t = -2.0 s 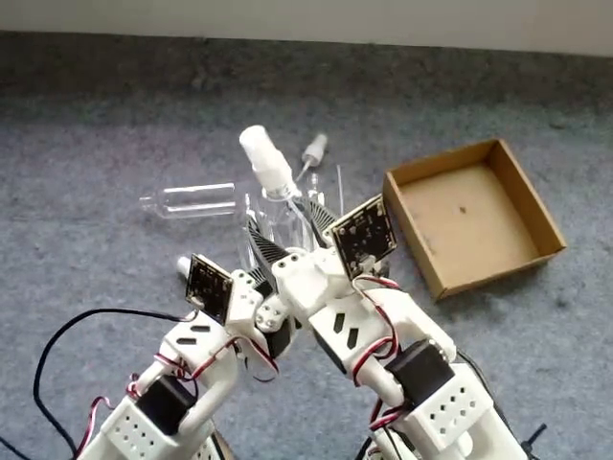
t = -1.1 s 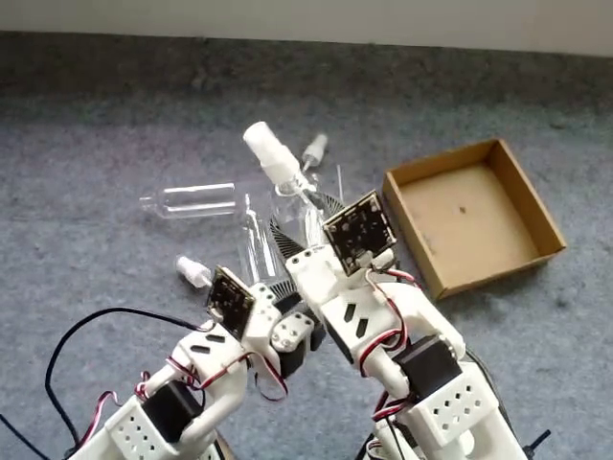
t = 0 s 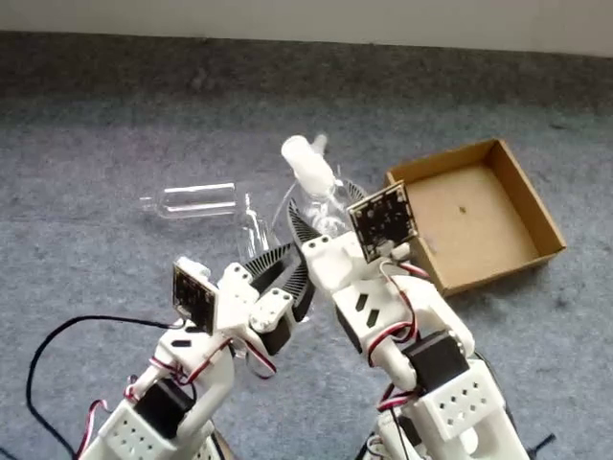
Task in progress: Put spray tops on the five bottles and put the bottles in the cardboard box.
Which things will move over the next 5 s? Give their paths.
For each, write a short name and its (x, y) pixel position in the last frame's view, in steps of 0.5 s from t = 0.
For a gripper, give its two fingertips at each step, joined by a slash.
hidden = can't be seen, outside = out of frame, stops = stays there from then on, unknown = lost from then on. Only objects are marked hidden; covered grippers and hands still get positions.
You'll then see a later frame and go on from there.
clear bottle with white spray top: (319, 197) (327, 188) (335, 178) (321, 191) (305, 213) (335, 211) (396, 194) (457, 177) (485, 165) (491, 157) (496, 149)
left gripper: (292, 243)/(307, 252) (308, 261)/(323, 271) (324, 280)/(338, 290) (321, 283)/(335, 293) (308, 268)/(321, 277) (299, 255)/(312, 262) (292, 241)/(306, 247) (285, 228)/(300, 232) (280, 221)/(295, 224) (276, 218)/(290, 221) (272, 216)/(285, 218)
right gripper: (290, 199)/(342, 178) (297, 188)/(350, 170) (303, 177)/(358, 162) (287, 194)/(340, 173) (269, 213)/(320, 191) (301, 212)/(350, 194) (367, 197)/(413, 188) (432, 182)/(476, 182) (461, 169)/(503, 173) (465, 157)/(507, 163) (469, 146)/(511, 153)

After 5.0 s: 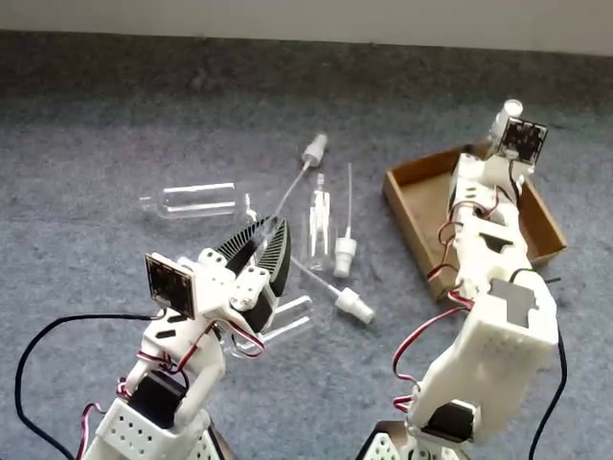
clear bottle with white spray top: (496, 149) (499, 151) (492, 152) (480, 152) (481, 140) (483, 136) (482, 135) (475, 136) (468, 137) (463, 138) (461, 139)
right gripper: (469, 146)/(511, 153) (474, 146)/(512, 155) (466, 148)/(507, 156) (453, 152)/(498, 156) (462, 152)/(504, 156) (466, 151)/(507, 155) (456, 163)/(502, 164) (449, 160)/(496, 157) (445, 157)/(492, 150) stops

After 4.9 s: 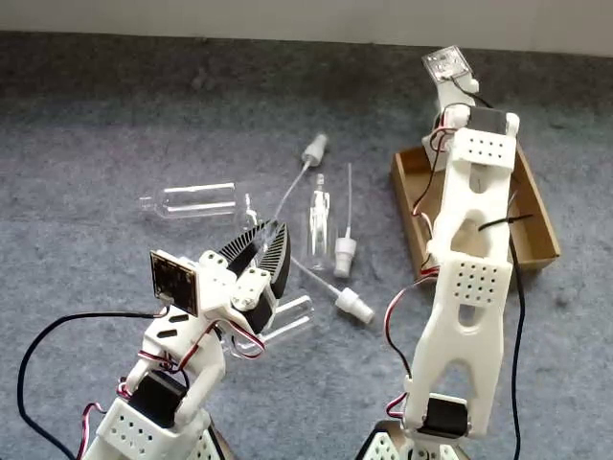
clear bottle with white spray top: (461, 138) (461, 144) (461, 147) (463, 149) (472, 144) (486, 124) (494, 100) (505, 79) (541, 69) (572, 99) (603, 128)
right gripper: (445, 156)/(488, 147) (449, 163)/(490, 152) (449, 166)/(489, 153) (452, 165)/(491, 155) (460, 159)/(499, 153) (469, 140)/(509, 138) (474, 113)/(518, 113) (483, 87)/(533, 87) (512, 67)/(575, 67) (550, 71)/(592, 78) (588, 75)/(610, 89)

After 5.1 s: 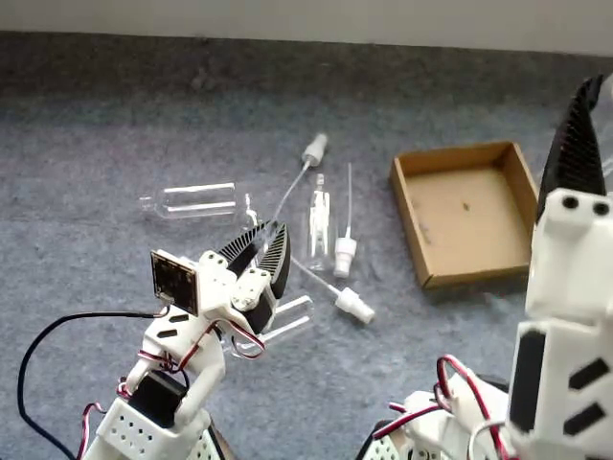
clear bottle with white spray top: (609, 134) (607, 230) (595, 254) (551, 203) (457, 171) (360, 178) (307, 198) (289, 215) (342, 208) (436, 184) (480, 173)
left gripper: (271, 220)/(285, 223) (271, 220)/(285, 223) (271, 220)/(285, 223) (271, 220)/(285, 223) (285, 234)/(300, 238) (313, 261)/(328, 268) (308, 268)/(322, 275) (288, 248)/(303, 253) (279, 230)/(294, 234) stops
right gripper: (596, 76)/(611, 91) (611, 151)/(611, 177) (583, 234)/(611, 249) (513, 177)/(584, 181) (415, 166)/(491, 146) (325, 190)/(380, 157) (270, 211)/(322, 173) (250, 221)/(307, 187) (303, 204)/(359, 177) (408, 165)/(462, 157) (454, 156)/(504, 157)

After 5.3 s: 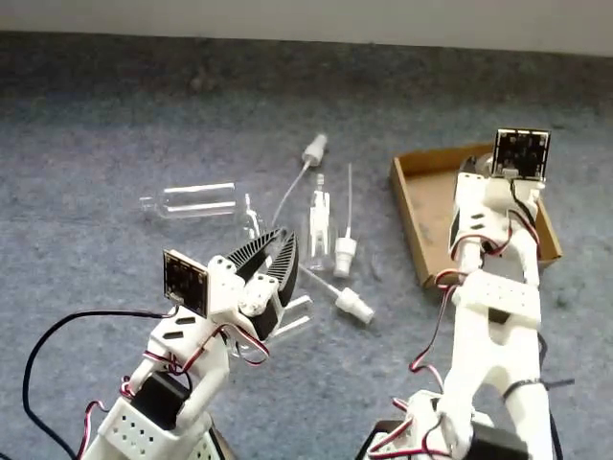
clear bottle with white spray top: (498, 170) (510, 159) (512, 151) (509, 155) stops
left gripper: (281, 228)/(296, 232) (281, 228)/(296, 232) (281, 228)/(296, 232) (281, 228)/(296, 232) (281, 228)/(296, 232) (281, 228)/(296, 232) (272, 226)/(287, 229) (229, 213)/(244, 215) (189, 224)/(201, 227) (187, 229)/(200, 231) (188, 233)/(201, 235)
right gripper: (470, 157)/(516, 160) (489, 144)/(530, 150) (491, 135)/(533, 144) (487, 143)/(531, 149) (488, 143)/(544, 149) (489, 144)/(557, 149) (476, 147)/(555, 150) (387, 158)/(473, 147) (328, 188)/(403, 169) (292, 205)/(357, 188) (297, 229)/(351, 215)

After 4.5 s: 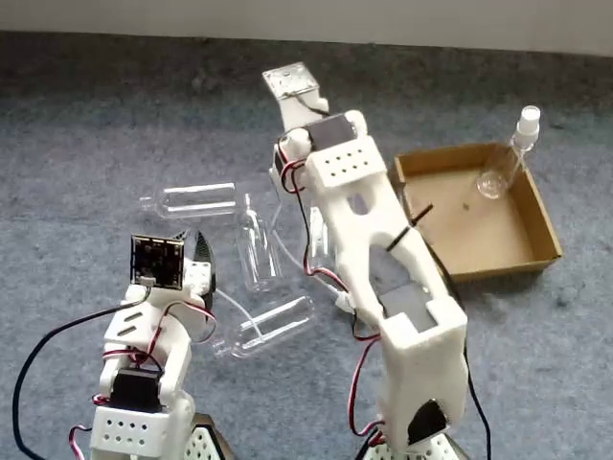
clear plastic bottle: (319, 225) (319, 225) (320, 224) (327, 183) (344, 160) (373, 168) (401, 189) (417, 249) (406, 246) (399, 252) (397, 257)
left gripper: (187, 229)/(200, 231) (188, 233)/(201, 235) (188, 233)/(201, 235) (188, 233)/(201, 235) (187, 235)/(201, 237) (185, 242)/(199, 244) (182, 248)/(197, 250) (180, 249)/(193, 255) (179, 251)/(193, 258) (180, 263)/(198, 275) (166, 263)/(201, 253)
right gripper: (292, 205)/(357, 188) (297, 229)/(351, 215) (303, 226)/(340, 218) (304, 181)/(347, 173) (316, 153)/(368, 142) (339, 153)/(407, 138) (364, 168)/(443, 148) (386, 231)/(458, 200) (377, 229)/(436, 204) (372, 231)/(423, 214) (370, 236)/(420, 219)

